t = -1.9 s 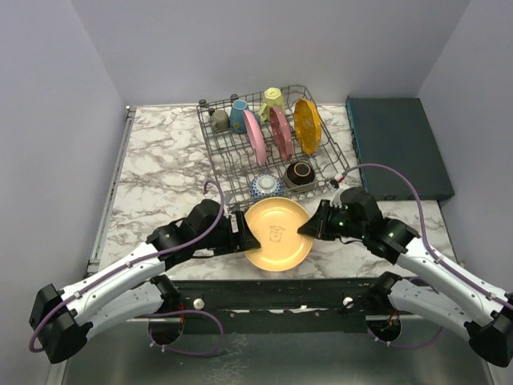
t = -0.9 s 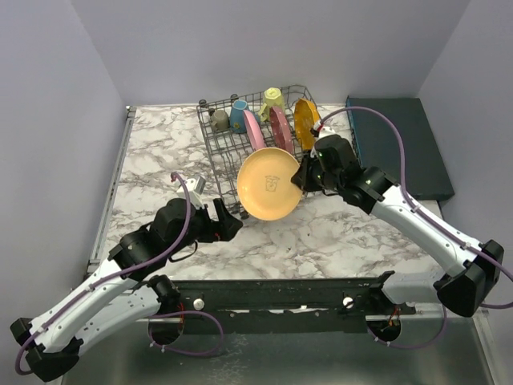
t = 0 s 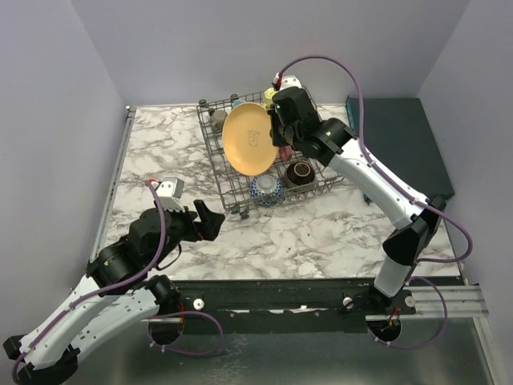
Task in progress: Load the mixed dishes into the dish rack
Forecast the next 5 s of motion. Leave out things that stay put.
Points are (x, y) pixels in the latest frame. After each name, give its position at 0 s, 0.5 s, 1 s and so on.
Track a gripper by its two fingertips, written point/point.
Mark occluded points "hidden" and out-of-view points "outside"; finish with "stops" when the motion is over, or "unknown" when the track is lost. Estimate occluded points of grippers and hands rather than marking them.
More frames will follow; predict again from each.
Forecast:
pale orange plate with bear drawing: (250, 139) (242, 135) (234, 136) (229, 136) hidden hidden hidden hidden hidden hidden (239, 132)
robot's right gripper: (273, 133)/(275, 132) (261, 131)/(263, 131) (254, 129)/(256, 128) (246, 130)/(247, 130) (244, 126)/(246, 126) (241, 129)/(243, 128) (240, 130)/(242, 129) (242, 129)/(243, 128) (243, 128)/(244, 127) (243, 130)/(245, 129) (239, 133)/(248, 129)

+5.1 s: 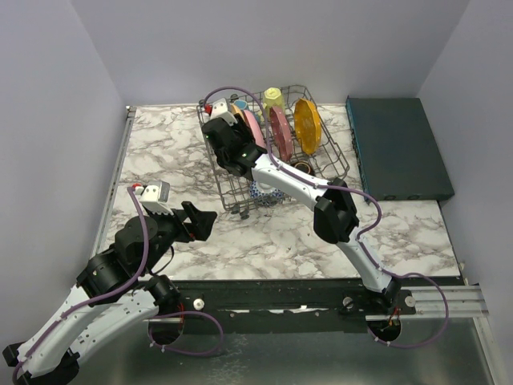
pale orange plate with bear drawing: (239, 132) (239, 130) (239, 128) (230, 130) (220, 132) (220, 132) (218, 132) (215, 130) (215, 130) (230, 144) (246, 156)
robot's left gripper: (189, 211)/(215, 212) (189, 211)/(215, 212) (189, 211)/(215, 212) (189, 211)/(215, 212) (189, 210)/(215, 212) (189, 210)/(215, 212) (189, 210)/(215, 212) (189, 210)/(215, 212) (188, 210)/(215, 211) (190, 210)/(217, 210) (196, 205)/(225, 205)
robot's right gripper: (239, 133)/(249, 129) (238, 134)/(248, 130) (237, 136)/(246, 132) (238, 133)/(247, 130) (242, 133)/(244, 132) (243, 132)/(244, 132) (244, 128)/(244, 128) (243, 119)/(243, 119) (245, 122)/(245, 122) (259, 128)/(259, 128) (280, 150)/(281, 150)

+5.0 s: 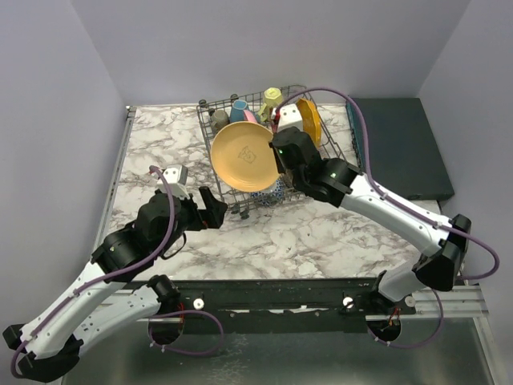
pale orange plate with bear drawing: (246, 156) (256, 175) (265, 193) (268, 198) (271, 204) (273, 209) (275, 214) (277, 222) (277, 229) (275, 233) (267, 236)
robot's left gripper: (197, 204)/(226, 205) (212, 203)/(241, 207) (222, 198)/(249, 203) (235, 199)/(255, 204) (246, 208)/(253, 212) (248, 211)/(250, 212) (252, 215)/(253, 216) (254, 221)/(255, 222) (254, 225)/(254, 227) (253, 228)/(254, 229) (253, 226)/(255, 234)
robot's right gripper: (282, 150)/(282, 150) (297, 168)/(297, 168) (302, 181)/(302, 181) (305, 190)/(305, 190) (305, 191)/(305, 191) (307, 198)/(312, 195) (305, 217)/(319, 205) (304, 237)/(311, 218) (308, 250)/(309, 232) (310, 247)/(310, 243) (307, 240)/(307, 239)

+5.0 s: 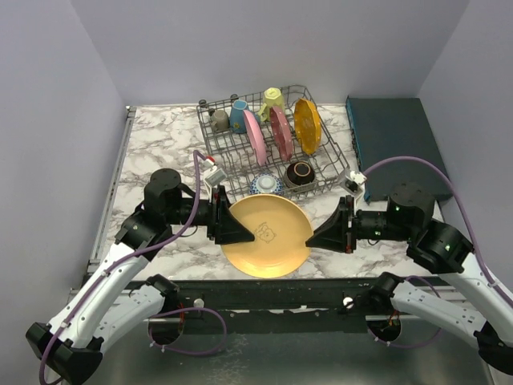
pale orange plate with bear drawing: (267, 236) (266, 232) (265, 230) (264, 232) (256, 208) (244, 166) (251, 149) (271, 150) (281, 152) (283, 151) (270, 155)
wire dish rack: (271, 148) (271, 148) (271, 148) (271, 148) (271, 148) (271, 148) (271, 148) (271, 148) (272, 148) (279, 149) (283, 151)
robot's left gripper: (253, 226)/(255, 234) (253, 227)/(254, 231) (253, 228)/(254, 230) (252, 229)/(253, 231) (231, 208)/(248, 218) (195, 197)/(221, 201) (205, 206)/(225, 201) (221, 198)/(228, 196) (230, 201)/(230, 201) (247, 207)/(247, 207) (257, 209)/(261, 209)
robot's right gripper: (307, 240)/(307, 239) (305, 231)/(306, 230) (296, 238)/(300, 224) (284, 225)/(285, 224) (283, 190)/(285, 188) (263, 150)/(266, 149) (267, 142)/(270, 141) (296, 148)/(300, 147) (302, 155)/(306, 154) (304, 154)/(308, 153) (289, 157)/(293, 156)

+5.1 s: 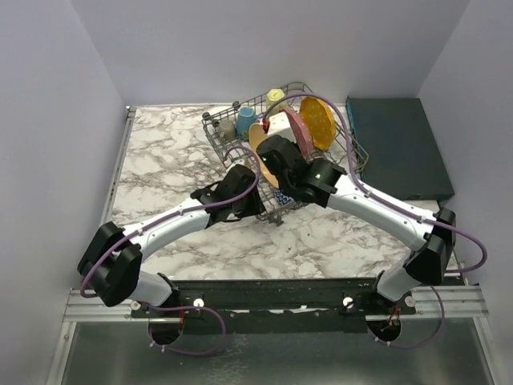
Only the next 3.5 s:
pale orange plate with bear drawing: (267, 156) (254, 152) hidden hidden hidden hidden (249, 156) (249, 156)
robot's left gripper: (257, 209)/(264, 208) (240, 200)/(257, 197) (215, 200)/(237, 199) (210, 204)/(234, 205) (208, 208)/(232, 208) stops
robot's right gripper: (286, 156)/(290, 155) (274, 150)/(278, 149) (266, 147)/(269, 146) (263, 151)/(266, 150) (257, 155)/(268, 150) (252, 156)/(269, 149) (248, 159)/(271, 150) (261, 170)/(288, 158)

